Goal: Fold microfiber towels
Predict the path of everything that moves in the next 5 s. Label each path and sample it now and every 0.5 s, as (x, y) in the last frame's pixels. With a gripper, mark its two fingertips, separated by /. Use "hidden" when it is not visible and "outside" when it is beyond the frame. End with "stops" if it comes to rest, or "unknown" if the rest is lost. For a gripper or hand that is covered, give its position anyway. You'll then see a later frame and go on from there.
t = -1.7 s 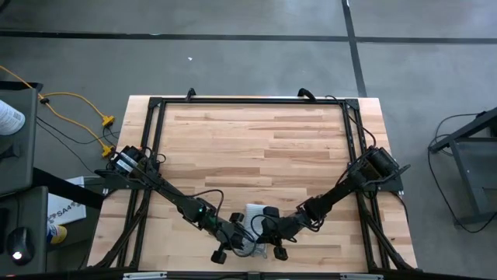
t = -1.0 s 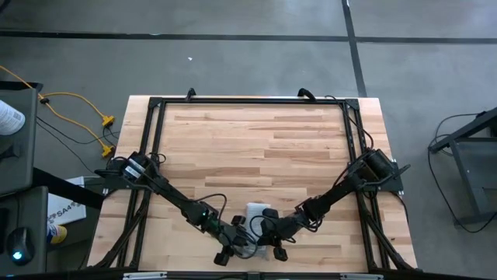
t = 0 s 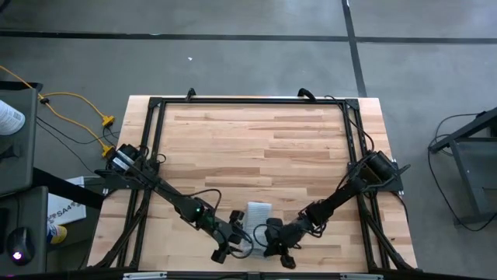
robot's left gripper: (247, 241)/(242, 253) (247, 241)/(242, 253) (246, 241)/(242, 253) (246, 241)/(241, 252) (245, 240)/(241, 252) (245, 239)/(240, 251) (242, 210)/(238, 223) (221, 192)/(219, 204) (204, 178)/(202, 190) (201, 177)/(199, 189) (197, 177)/(195, 188)
robot's right gripper: (264, 254)/(264, 254) (258, 245)/(258, 245) (258, 257)/(258, 257) (258, 255)/(258, 255) (257, 249)/(257, 249) (258, 246)/(258, 246) (255, 224)/(255, 224) (264, 212)/(264, 212) (289, 184)/(289, 184) (297, 182)/(297, 182) (314, 178)/(314, 178)

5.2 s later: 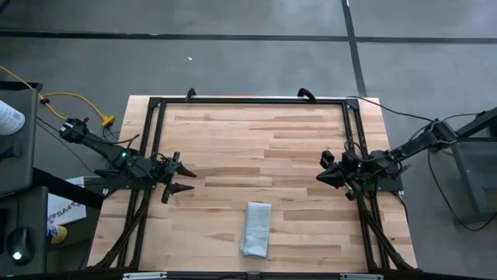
robot's left gripper: (197, 177)/(194, 188) (197, 177)/(194, 188) (197, 177)/(194, 188) (196, 182)/(192, 194) (196, 183)/(192, 194) (195, 187)/(189, 198) (197, 189)/(191, 200) (197, 190)/(191, 201) (192, 196)/(185, 206) stops
robot's right gripper: (316, 178)/(316, 178) (312, 183)/(312, 183) (310, 184)/(310, 184) (318, 198)/(318, 198) stops

